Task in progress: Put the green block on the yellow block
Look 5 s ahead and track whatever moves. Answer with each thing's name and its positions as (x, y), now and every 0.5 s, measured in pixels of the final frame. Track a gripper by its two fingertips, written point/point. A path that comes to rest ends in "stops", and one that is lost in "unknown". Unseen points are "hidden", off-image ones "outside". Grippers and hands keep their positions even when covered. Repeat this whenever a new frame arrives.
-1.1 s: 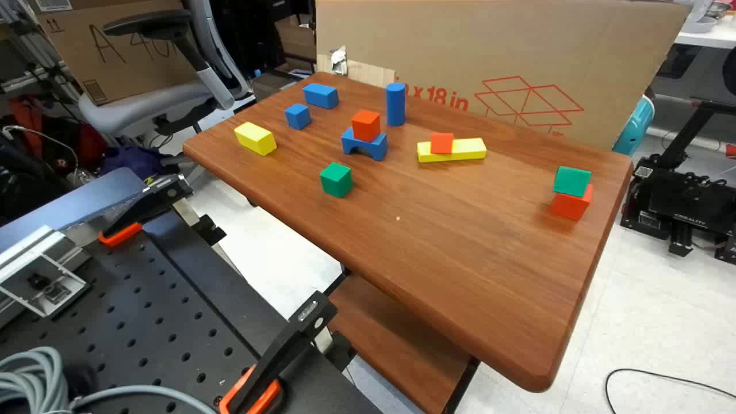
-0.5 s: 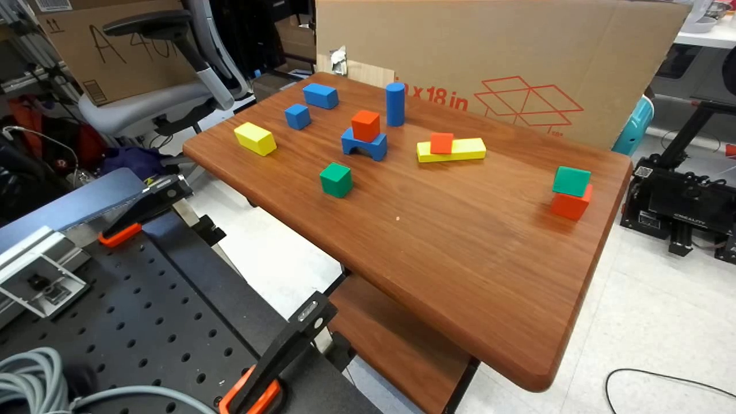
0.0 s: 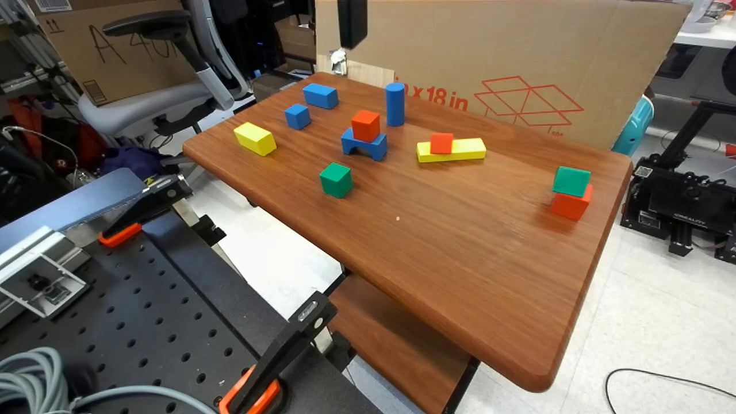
green cube: (336, 179) (336, 179) (336, 179) (336, 179) (335, 179) (331, 179) (314, 170) (255, 116) (244, 106) stops
gripper: (352, 40)/(241, 18) (336, 121)/(253, 99) (354, 162)/(285, 140) (366, 187)/(307, 168) (363, 193)/(309, 177) (348, 187)/(323, 182) (330, 184)/(310, 180) (270, 124)/(251, 121) (257, 96)/(239, 93) (258, 109)/(242, 105) (262, 119)/(248, 113)

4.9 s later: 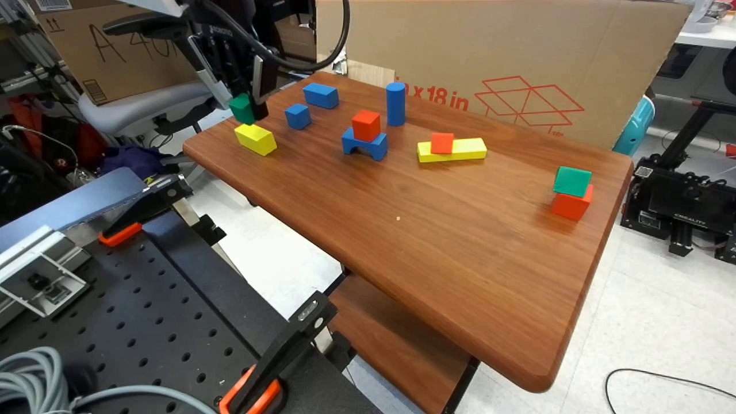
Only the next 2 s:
gripper: (261, 118)/(247, 112) (261, 128)/(248, 122) (260, 130)/(246, 124) (264, 132)/(231, 118) (246, 89)/(201, 76)

